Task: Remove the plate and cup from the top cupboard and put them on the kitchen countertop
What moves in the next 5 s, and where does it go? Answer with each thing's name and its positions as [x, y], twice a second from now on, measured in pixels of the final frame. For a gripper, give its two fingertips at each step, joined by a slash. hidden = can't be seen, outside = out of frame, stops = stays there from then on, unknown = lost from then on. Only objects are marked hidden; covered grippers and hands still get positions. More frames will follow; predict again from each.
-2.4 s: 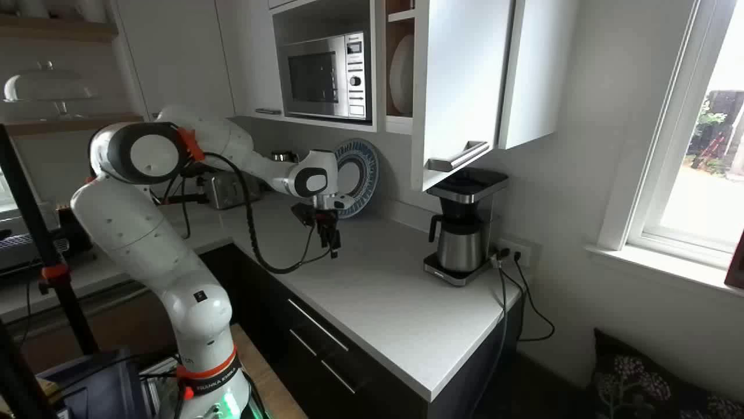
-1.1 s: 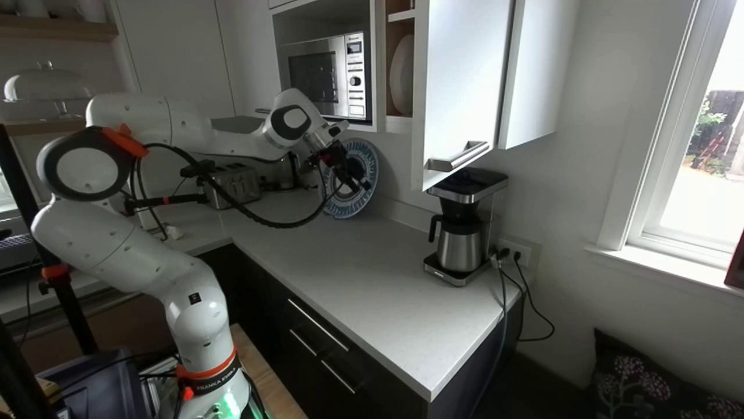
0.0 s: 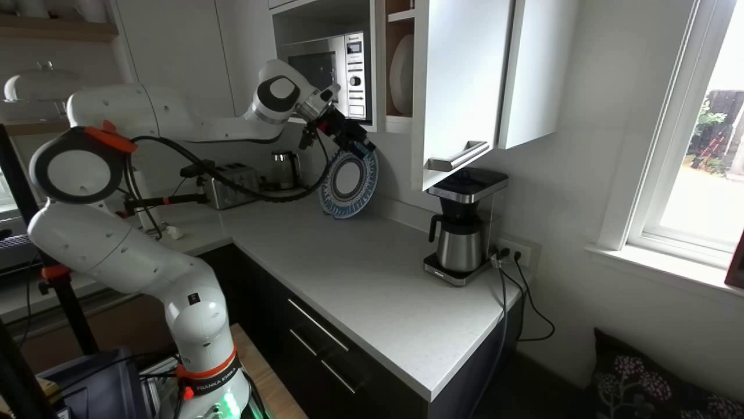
white paper plate: [414, 76] [414, 76] [414, 76] [414, 76] [414, 76] [416, 76] [418, 76] [414, 70] [400, 64] [382, 74] [366, 122]
gripper: [374, 150]/[365, 158] [381, 108]/[370, 120] [391, 85]/[379, 97] [399, 76]/[387, 86] [403, 75]/[390, 80] [407, 76]/[396, 77] [410, 80]/[407, 80] [405, 71]/[405, 71] [388, 65]/[388, 65] [367, 73]/[367, 73] [347, 124]/[347, 123]

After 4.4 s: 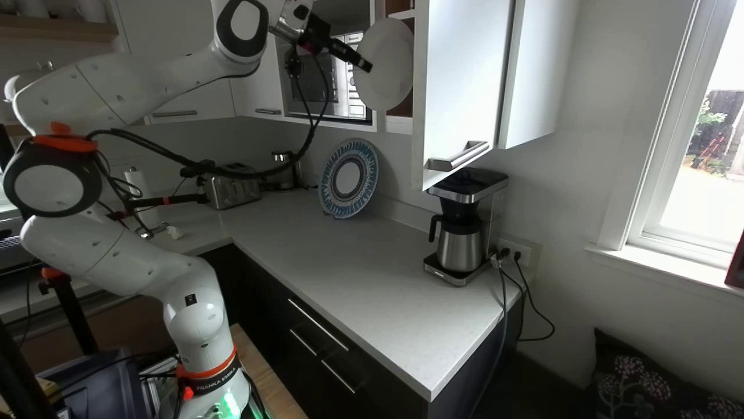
white paper plate: [385, 64] [369, 112] [354, 160] [339, 207] [342, 230] [345, 237] [349, 246] [354, 258] [359, 269] stops
gripper: [371, 69]/[371, 69] [351, 112]/[351, 112] [337, 168]/[337, 168] [334, 210]/[334, 210] [340, 235]/[340, 234] [342, 241]/[342, 241] [342, 255]/[342, 255] [349, 271]/[349, 271] [357, 284]/[356, 274] [365, 284]/[361, 263] [380, 241]/[370, 226]

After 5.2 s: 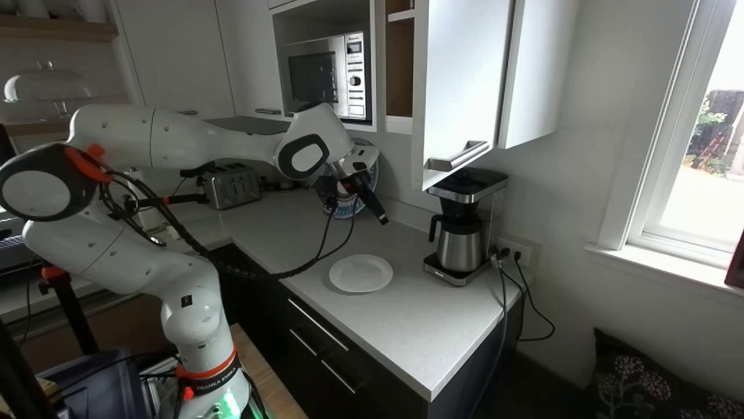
gripper: [386, 223]/[375, 211] [387, 219]/[376, 208] [402, 180]/[389, 170] [417, 127]/[400, 123] [438, 92]/[420, 91] [441, 90]/[422, 89] [444, 89]/[428, 80] [443, 85]/[430, 70] [452, 85]/[442, 68] [461, 88]/[451, 70] [464, 94]/[457, 81]

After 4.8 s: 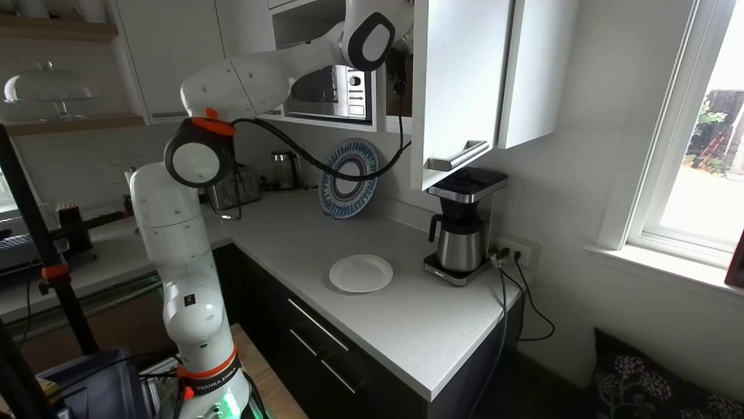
dotted paper cup: hidden hidden hidden [394, 93] [388, 117] [377, 163] [365, 194] [353, 204] [342, 214] [349, 242] [356, 252]
gripper: [464, 91]/[455, 73] [458, 97]/[455, 90] [448, 86]/[448, 85] [419, 85]/[419, 85] [390, 122]/[390, 122] [379, 171]/[379, 171] [381, 189]/[380, 188] [371, 195]/[371, 195] [354, 218]/[354, 218] [360, 241]/[360, 241] [369, 252]/[369, 252]

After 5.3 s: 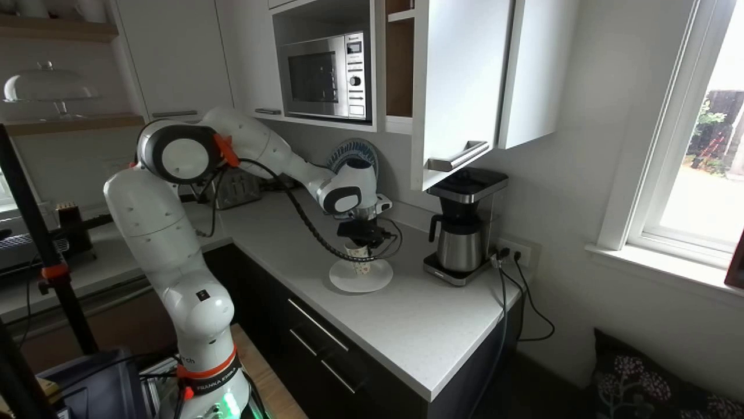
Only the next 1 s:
gripper: [370, 255]/[369, 255] [380, 242]/[365, 240] [371, 220]/[347, 214]

